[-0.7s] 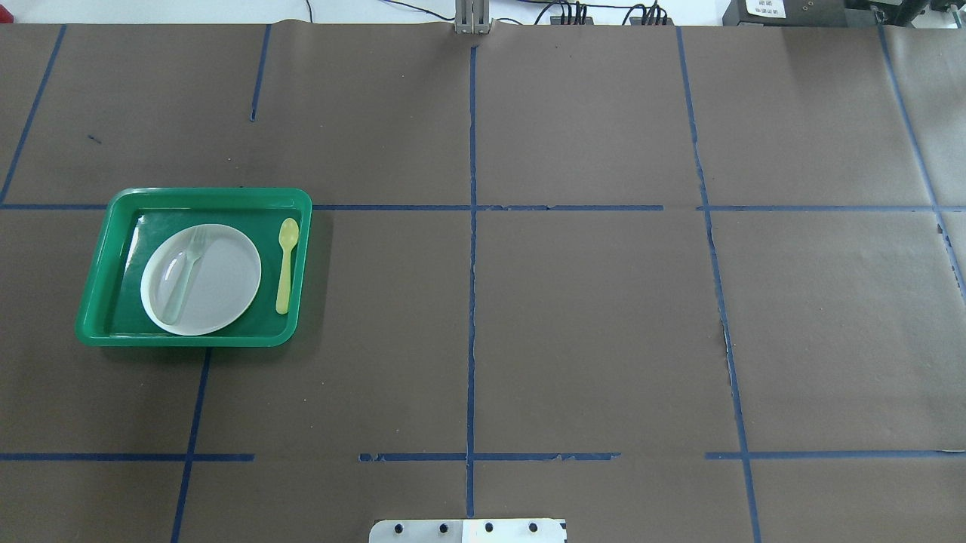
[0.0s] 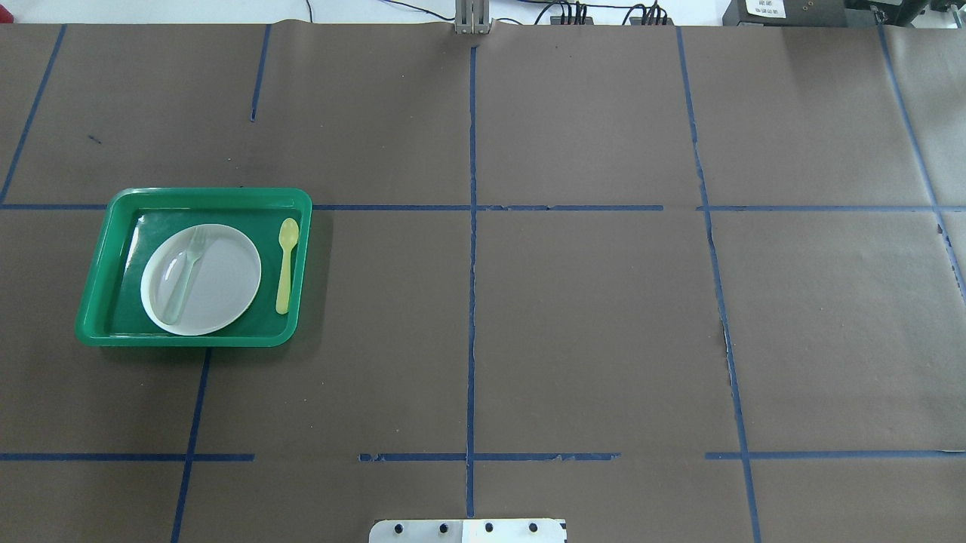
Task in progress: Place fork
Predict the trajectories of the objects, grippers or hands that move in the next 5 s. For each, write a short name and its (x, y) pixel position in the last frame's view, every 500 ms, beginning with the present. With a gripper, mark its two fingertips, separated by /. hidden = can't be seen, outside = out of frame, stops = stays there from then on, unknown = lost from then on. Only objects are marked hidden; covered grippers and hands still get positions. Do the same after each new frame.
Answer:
pale green plastic fork: (186, 276) (186, 276) (186, 276) (186, 276) (186, 276) (185, 276) (184, 277) (183, 277) (186, 274) (178, 268) (146, 256)
robot's left gripper: outside outside (24, 202)/(81, 215) (121, 249)/(174, 259) (152, 275)/(197, 283) (155, 282)/(198, 290) (162, 288)/(196, 294) (173, 291)/(191, 294) (181, 289)/(192, 290) (185, 282)/(190, 283) (157, 256)/(162, 256)

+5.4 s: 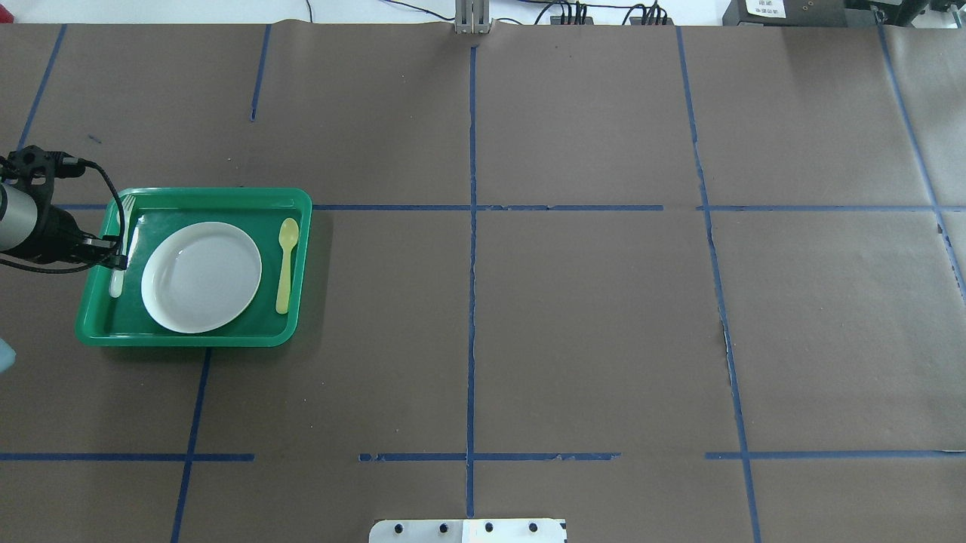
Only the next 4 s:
pale green plastic fork: (122, 247) (120, 254) (143, 263) stops
robot's left gripper: (120, 263)/(126, 263) (114, 270)/(120, 270) (97, 267)/(135, 268) (33, 250)/(89, 246) outside outside outside outside outside

